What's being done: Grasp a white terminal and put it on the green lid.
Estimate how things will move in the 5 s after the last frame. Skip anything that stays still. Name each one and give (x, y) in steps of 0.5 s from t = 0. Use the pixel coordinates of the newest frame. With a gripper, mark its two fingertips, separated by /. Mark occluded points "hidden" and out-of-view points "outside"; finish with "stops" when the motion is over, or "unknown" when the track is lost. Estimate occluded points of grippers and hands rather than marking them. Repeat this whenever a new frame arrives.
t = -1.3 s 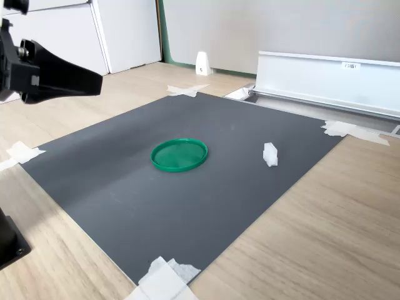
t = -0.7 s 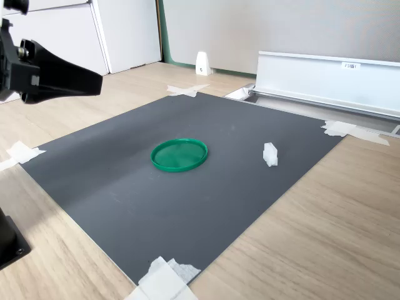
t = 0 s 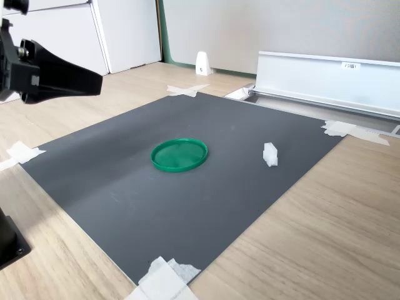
white terminal: (270, 154) (270, 154) (270, 154) (270, 154) (270, 154) (270, 154) (270, 154) (270, 154) (270, 154) (270, 154) (271, 132)
gripper: (95, 82)/(95, 82) (90, 47)/(90, 47) outside (168, 27)/(168, 27) (214, 53)/(214, 53) (248, 55)/(286, 47) (247, 67)/(304, 50) (246, 111)/(296, 96) (245, 146)/(292, 133) (244, 161)/(289, 151) (263, 154)/(270, 153)

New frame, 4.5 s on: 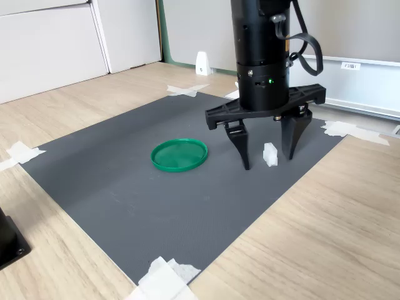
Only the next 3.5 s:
white terminal: (270, 154) (271, 132) (219, 68) (180, 100) (176, 130) (180, 148) stops
gripper: (244, 161)/(289, 151) (263, 154)/(270, 153) (223, 67)/(231, 65) (169, 99)/(176, 97) (174, 144)/(181, 142) (173, 154)/(186, 150) (172, 113)/(207, 100) outside

